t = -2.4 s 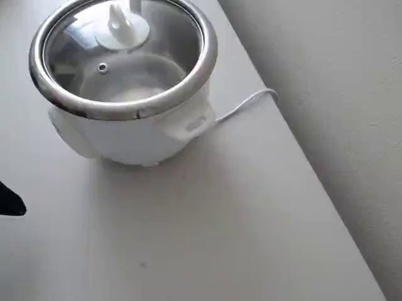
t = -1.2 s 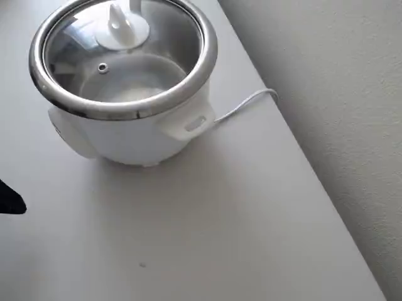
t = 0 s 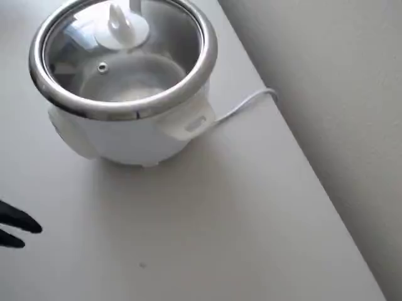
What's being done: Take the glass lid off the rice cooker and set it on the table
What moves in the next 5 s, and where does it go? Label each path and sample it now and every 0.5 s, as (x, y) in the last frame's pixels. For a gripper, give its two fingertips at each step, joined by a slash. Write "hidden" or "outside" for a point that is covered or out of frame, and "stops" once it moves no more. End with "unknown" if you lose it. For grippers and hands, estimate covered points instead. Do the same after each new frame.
glass lid with white knob: (123, 46) (123, 46) (123, 46) (123, 46) (123, 46) (123, 46) (123, 46) (78, 27) (33, 8) (63, 146) (91, 254)
black robot gripper: (41, 230)/(24, 245) (38, 146)/(27, 155) (35, 61)/(30, 66) (62, 38)/(56, 41) (96, 29)/(87, 33) (131, 21)/(119, 24) (141, 3)/(138, 15) outside outside outside (107, 238)/(98, 239)

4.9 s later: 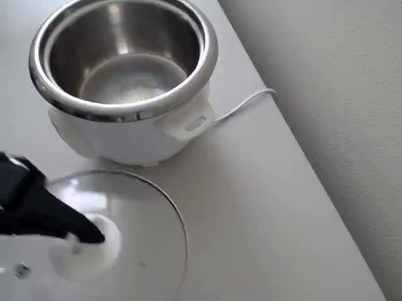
glass lid with white knob: (87, 257) (108, 241) (129, 250) stops
black robot gripper: (104, 240)/(94, 240) (122, 233)/(116, 235) (142, 236)/(134, 240) (132, 225)/(109, 235) (78, 193)/(61, 202) (13, 160)/(11, 165) (19, 178)/(17, 183) (23, 189)/(22, 194) (25, 194)/(23, 198) stops

